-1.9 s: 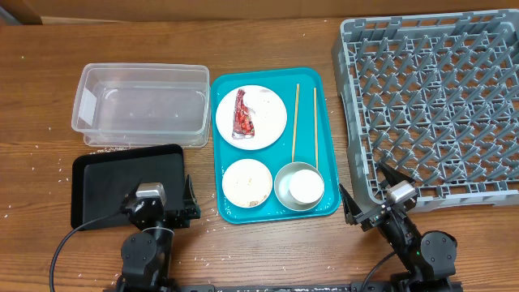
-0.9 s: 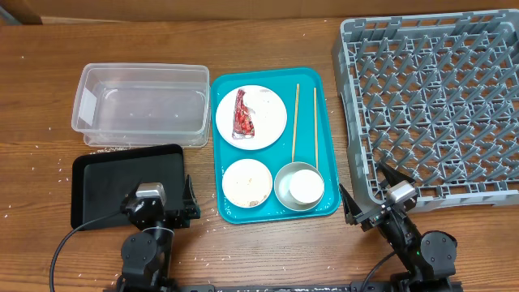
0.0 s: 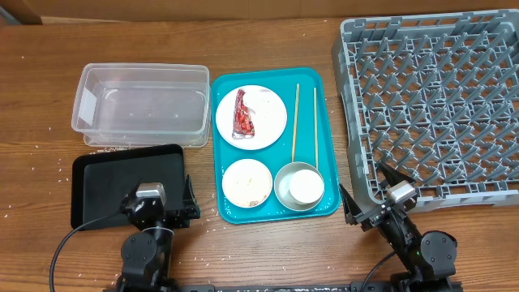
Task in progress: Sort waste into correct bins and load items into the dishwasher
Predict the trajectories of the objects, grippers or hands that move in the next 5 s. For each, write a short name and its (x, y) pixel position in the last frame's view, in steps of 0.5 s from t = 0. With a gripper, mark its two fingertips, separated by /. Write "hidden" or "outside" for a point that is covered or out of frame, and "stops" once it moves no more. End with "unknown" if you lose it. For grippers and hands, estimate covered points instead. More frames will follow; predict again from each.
white cup: (305, 187) (305, 187) (305, 187) (305, 187) (303, 184) (300, 181) (291, 167) (276, 148) stops
robot's left gripper: (145, 180)/(187, 177) (155, 178)/(197, 178) (158, 169)/(202, 177) (176, 162)/(219, 158) (252, 164)/(285, 174) (285, 176)/(292, 178) (277, 160)/(277, 160) (255, 149)/(255, 149) (256, 145)/(256, 145) (256, 150)/(256, 150) (256, 152)/(256, 152)
robot's right gripper: (340, 184)/(378, 162) (336, 188)/(369, 166) (340, 193)/(369, 176) (339, 159)/(373, 158) (347, 153)/(379, 166) (351, 155)/(384, 173) (351, 154)/(385, 172) (315, 153)/(338, 142) (279, 168)/(297, 147) (288, 156)/(305, 137) (274, 163)/(285, 144)

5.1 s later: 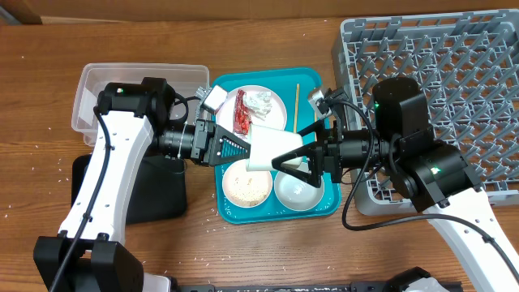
white cup: (275, 148) (273, 150) (295, 135) (401, 142) (409, 153) (405, 154) hidden hidden hidden hidden (404, 154)
red wrapper: (242, 116) (242, 116) (242, 116) (242, 116) (242, 116) (242, 116) hidden hidden hidden (184, 115) (174, 107)
robot's left gripper: (256, 152)/(256, 152) (256, 151)/(256, 151) (254, 156)/(258, 152) (249, 163)/(257, 160) (247, 163)/(256, 162) (242, 151)/(256, 152) (233, 120)/(264, 124) (239, 130)/(246, 131) (228, 111)/(228, 111) (163, 102)/(188, 94) (243, 89)/(273, 92)
robot's right gripper: (274, 163)/(283, 144) (276, 165)/(282, 148) (308, 152)/(318, 142) (404, 150)/(425, 166) (400, 148)/(429, 169) (390, 125)/(423, 152) (348, 144)/(383, 158) (342, 149)/(377, 162) stops

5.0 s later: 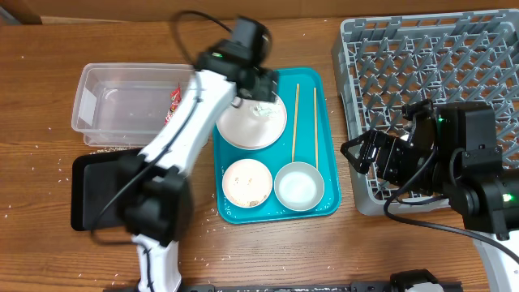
crumpled white napkin: (263, 106) hidden (174, 95) (173, 112) (172, 123) stops
pale pink bowl: (247, 182) (247, 182) (247, 182) (247, 182) (247, 182) (245, 181) (234, 171) (204, 173) (169, 178) (149, 161) (145, 155)
white rice: (247, 186) (247, 186) (247, 186) (247, 186) (247, 186) (245, 184) (236, 175) (202, 179) (162, 185) (139, 190) (139, 195)
robot's left gripper: (243, 89)/(273, 92) (260, 115)/(261, 115) (191, 85)/(191, 85) (167, 113)/(207, 101) (249, 156)/(271, 155) (260, 177)/(268, 174) (254, 176)/(255, 176) (211, 156)/(211, 156) (170, 167)/(170, 167) (142, 157)/(142, 157) (137, 151)/(137, 151)

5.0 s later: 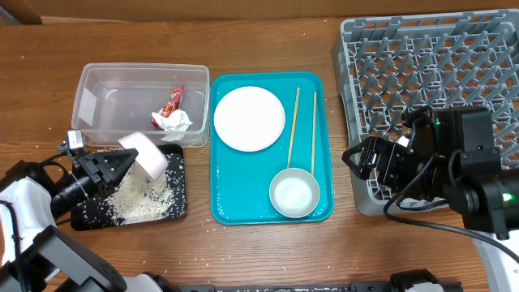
pale pink bowl: (145, 155) (147, 154) (169, 174) (211, 187) (232, 181) stops
robot's left gripper: (137, 151)/(137, 151) (137, 151)/(137, 151) (162, 161)/(162, 161) (230, 178)/(230, 178) (241, 185)/(258, 186) (214, 140)/(261, 146) (186, 137)/(242, 143) (187, 84)/(244, 99) (130, 126)/(185, 128) (143, 171)/(188, 170) (156, 175)/(198, 178)
robot's right gripper: (344, 157)/(379, 172) (344, 157)/(379, 172) (343, 151)/(379, 165) (344, 147)/(380, 161) (341, 148)/(378, 163) (345, 130)/(383, 142) stops

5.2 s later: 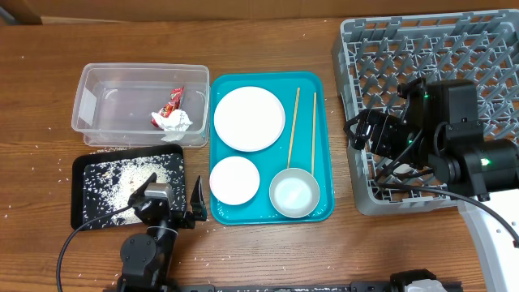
grey bowl: (294, 193) (294, 193) (294, 193) (294, 193) (305, 167) (380, 111) (447, 67) (428, 86) (426, 84) (425, 76) (423, 79)
robot's right gripper: (345, 127)/(383, 139) (344, 122)/(380, 135) (309, 178)/(341, 179) (310, 198)/(327, 197) (333, 185)/(333, 185) (414, 77)/(414, 77) (460, 83)/(460, 83) (437, 100)/(437, 100) (439, 90)/(439, 90) (437, 88)/(437, 88) (431, 94)/(431, 94)

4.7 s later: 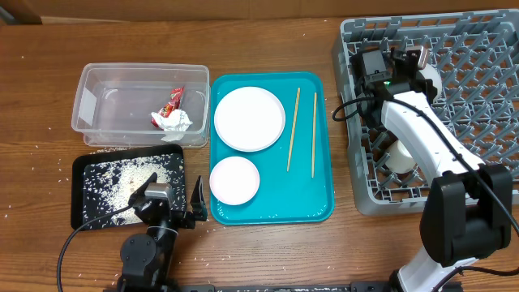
pale pink bowl: (234, 180) (234, 180) (234, 180) (234, 180) (234, 180) (234, 180) (236, 182) (297, 100) (349, 38) (366, 38) (383, 39)
grey bowl: (424, 83) (423, 76) (427, 83) (402, 99) hidden (391, 109) (391, 109) hidden hidden hidden hidden
robot's right gripper: (435, 95)/(436, 95) (435, 87)/(435, 87) (436, 98)/(436, 98) (399, 109)/(409, 108) (325, 107)/(343, 107) (248, 176)/(264, 175) (260, 184)/(263, 184) (304, 138)/(304, 138) (437, 28)/(437, 28) (440, 42)/(440, 42) (424, 46)/(425, 46)

